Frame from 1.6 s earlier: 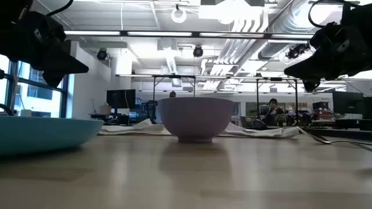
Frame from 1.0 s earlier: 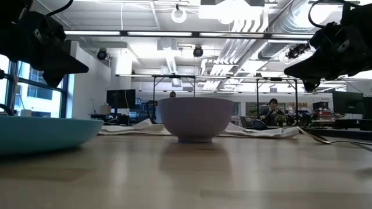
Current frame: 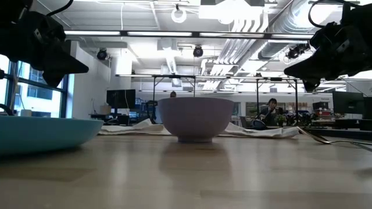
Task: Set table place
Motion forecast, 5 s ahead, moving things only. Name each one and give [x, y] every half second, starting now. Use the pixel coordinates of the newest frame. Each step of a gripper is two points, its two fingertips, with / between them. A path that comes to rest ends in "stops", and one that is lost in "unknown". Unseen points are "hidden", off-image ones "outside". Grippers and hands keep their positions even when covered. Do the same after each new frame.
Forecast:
teal plate: [6, 135] [6, 135] [6, 135] [6, 135] [6, 135] [6, 135] [6, 135] [10, 138] [63, 139] [78, 140] [80, 140]
robot's left gripper: [89, 70]/[89, 70] [91, 67]/[91, 67] [93, 15]/[93, 15] outside [101, 57]/[101, 57] [48, 105]/[48, 105] outside outside [87, 144]/[87, 144] [106, 103]/[106, 103] [100, 40]/[100, 40]
robot's right gripper: [284, 73]/[284, 73] [284, 73]/[284, 73] [284, 73]/[284, 73] [281, 55]/[281, 55] [277, 45]/[277, 45] [260, 3]/[260, 3] outside outside outside [245, 9]/[245, 9] [229, 67]/[229, 67]

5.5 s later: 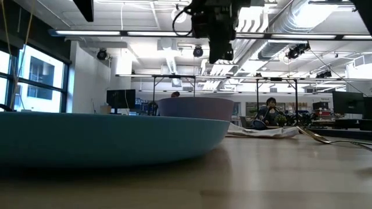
teal plate: [83, 140] [83, 140] [83, 140] [83, 140] [83, 140] [104, 141] [155, 138] [177, 134] stops
purple bowl: [196, 119] [196, 119] [197, 119] [205, 100] [225, 34] [236, 2] [238, 1] [238, 1] [238, 0] [225, 22] [204, 58]
robot's left gripper: [95, 24]/[95, 24] [96, 18]/[96, 18] [96, 18]/[96, 18] [97, 20]/[97, 20] [128, 62]/[128, 62] [112, 148]/[112, 148] [162, 134]/[162, 134] [166, 129]/[166, 129] [173, 113]/[173, 113] [111, 27]/[111, 27] [70, 5]/[70, 5]
robot's right gripper: [212, 63]/[212, 64] [214, 86]/[218, 92] [206, 112]/[210, 114] [212, 114]/[212, 114] [230, 33]/[230, 33] [244, 4]/[244, 4] [244, 4]/[244, 4] [244, 4]/[244, 4] [244, 4]/[244, 4] [239, 5]/[239, 5] [194, 68]/[194, 68]

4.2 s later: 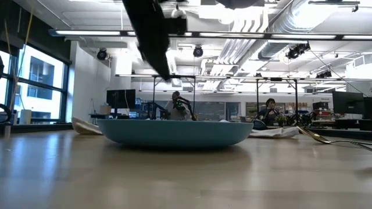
purple bowl: [238, 0] [217, 36] [195, 72] [174, 109] [177, 110] stops
gold spoon with green handle: [345, 140] [345, 140] [345, 140] [345, 140] [345, 140] [345, 140] [345, 140] [345, 140] [345, 140] [330, 126] [303, 104]
robot's left gripper: [166, 76]/[166, 76] [82, 11]/[82, 11] [72, 6]/[72, 6] [78, 11]/[78, 11] [78, 11]/[78, 11] [78, 11]/[78, 11] [78, 11]/[78, 11] [81, 10]/[81, 10] [81, 10]/[81, 10] [84, 11]/[84, 11] [93, 15]/[93, 15]
robot's right gripper: [244, 3]/[244, 3] [224, 25]/[224, 25] [191, 87]/[191, 87] [193, 109]/[193, 109] [193, 108]/[195, 109] [195, 93]/[198, 95] [235, 27]/[240, 30] [359, 64]/[367, 66] [363, 130]/[371, 131] [358, 148]/[364, 148] [344, 144]/[344, 144]

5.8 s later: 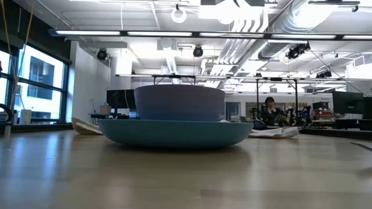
gold spoon with green handle: hidden [224, 2] [222, 2] hidden hidden hidden [147, 22] [137, 72] [126, 72] [128, 82] [140, 81]
robot's left gripper: outside [214, 2]/outside [211, 3]/outside outside [202, 11]/[202, 11] [146, 1]/[146, 1] [111, 41]/[111, 41] [119, 77]/[119, 77] [108, 80]/[108, 80] [110, 87]/[110, 87] [115, 89]/[116, 87]

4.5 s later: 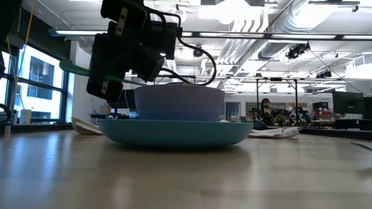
gold spoon with green handle: [128, 82] [140, 81] [151, 80] [147, 81] [138, 83] [130, 84] stops
fork with pink handle: [367, 147] [367, 147] [367, 147] [367, 147] [367, 147] [367, 147] [367, 147] [367, 147] [367, 147] [367, 147] [347, 122]
robot's left gripper: [110, 87]/[110, 87] [115, 89]/[116, 87] [143, 78]/[145, 71] [146, 70]/[148, 60] [146, 37]/[146, 36] outside [76, 7]/[76, 7] [98, 6]/[98, 6] [103, 9]/[103, 9] stops
robot's right gripper: outside outside outside outside [250, 39]/[250, 39] [246, 97]/[246, 97] [335, 65]/[335, 65] outside outside outside outside

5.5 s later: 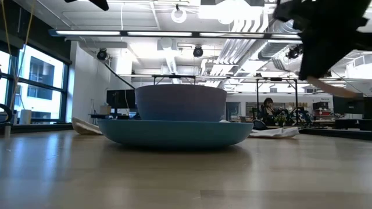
fork with pink handle: [314, 81] [249, 69] [216, 41] [211, 38] [207, 37] [208, 38] [197, 38] [145, 40] [93, 42] [71, 70] [57, 106]
robot's left gripper: [105, 9]/[105, 9] [112, 7]/[112, 7] [157, 15]/[158, 14] [189, 26]/[199, 11] [205, 34]/[216, 19] [206, 27]/[207, 26] [203, 30]/[203, 30] [186, 26]/[186, 26] [118, 30]/[118, 30] [98, 81]/[98, 81] [99, 101]/[99, 101]
robot's right gripper: [304, 82]/[304, 82] [244, 71]/[245, 72] [213, 42]/[213, 43] [204, 37]/[204, 38] [203, 36]/[203, 37] [204, 38]/[204, 39] [204, 38]/[204, 38] [203, 15]/[210, 29] [228, 2]/[233, 14] [227, 6]/[233, 18] [227, 7]/[233, 18]

